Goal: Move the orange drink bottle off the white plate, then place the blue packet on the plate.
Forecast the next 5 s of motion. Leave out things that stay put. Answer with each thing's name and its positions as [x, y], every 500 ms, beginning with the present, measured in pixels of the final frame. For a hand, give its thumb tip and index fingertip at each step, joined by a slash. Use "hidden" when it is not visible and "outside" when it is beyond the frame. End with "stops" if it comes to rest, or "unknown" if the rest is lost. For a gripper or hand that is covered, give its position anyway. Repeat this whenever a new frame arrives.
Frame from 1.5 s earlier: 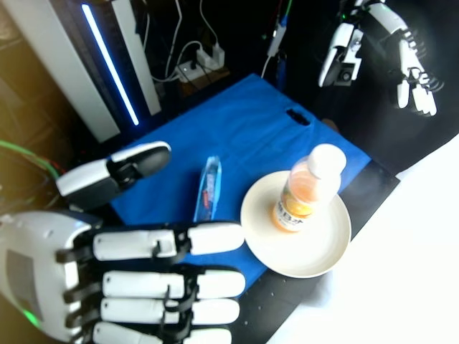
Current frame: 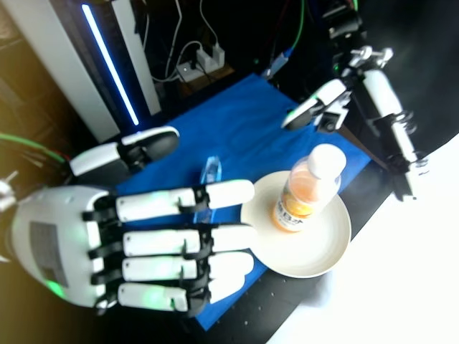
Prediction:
orange drink bottle: [307, 190] [307, 190] [307, 190] [307, 190] [305, 189] [300, 182] [307, 161] [311, 136] [297, 96] [277, 84] [267, 89]
left robot hand: [176, 137]/[252, 189] [176, 126]/[256, 176] [177, 115]/[261, 162] [179, 111]/[264, 157] [179, 108]/[265, 152] [180, 106]/[265, 146] [181, 107]/[264, 144] [184, 109]/[265, 142] [190, 113]/[268, 140] [192, 116]/[269, 143] [195, 118]/[272, 142]
right robot hand: [285, 127]/[403, 199] [277, 134]/[393, 208] [269, 142]/[383, 218] [262, 150]/[361, 227] [262, 161]/[333, 228] [267, 173]/[306, 212] [273, 154]/[314, 196] [278, 131]/[318, 174] [272, 91]/[307, 132] [258, 74]/[284, 118] [252, 76]/[274, 119]

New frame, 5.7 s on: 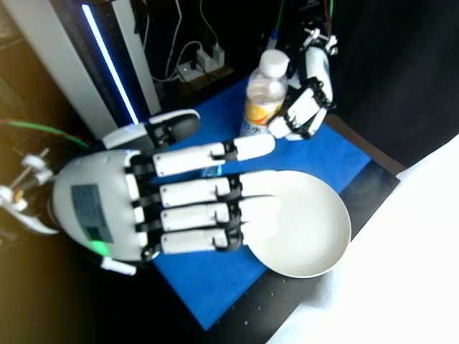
left robot hand: [197, 119]/[273, 143] [196, 118]/[272, 143] [196, 118]/[272, 143] [195, 119]/[272, 143] [191, 119]/[273, 135] [195, 138]/[272, 144] [189, 154]/[246, 173] [192, 165]/[234, 179] [195, 176]/[223, 185] [196, 181]/[217, 189] [204, 181]/[222, 188]
right robot hand: [250, 83]/[270, 128] [248, 86]/[267, 130] [248, 81]/[271, 128] [247, 73]/[301, 133] [254, 54]/[343, 121] [254, 51]/[342, 116] [257, 51]/[344, 114] stops

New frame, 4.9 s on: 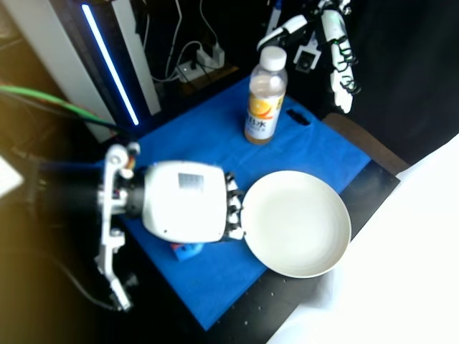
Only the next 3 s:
blue packet: [197, 211] [239, 198] [278, 194] [297, 223] [307, 245] stops
left robot hand: [195, 183]/[214, 191] [237, 169]/[257, 176] [275, 164]/[295, 170] [288, 190]/[314, 192] [282, 187]/[333, 185] [267, 165]/[337, 169] [240, 115]/[324, 120]
right robot hand: [257, 49]/[346, 111] [259, 49]/[345, 111] [260, 49]/[345, 110] [262, 45]/[349, 107] [262, 41]/[349, 106] [267, 37]/[358, 97] [284, 16]/[393, 59]

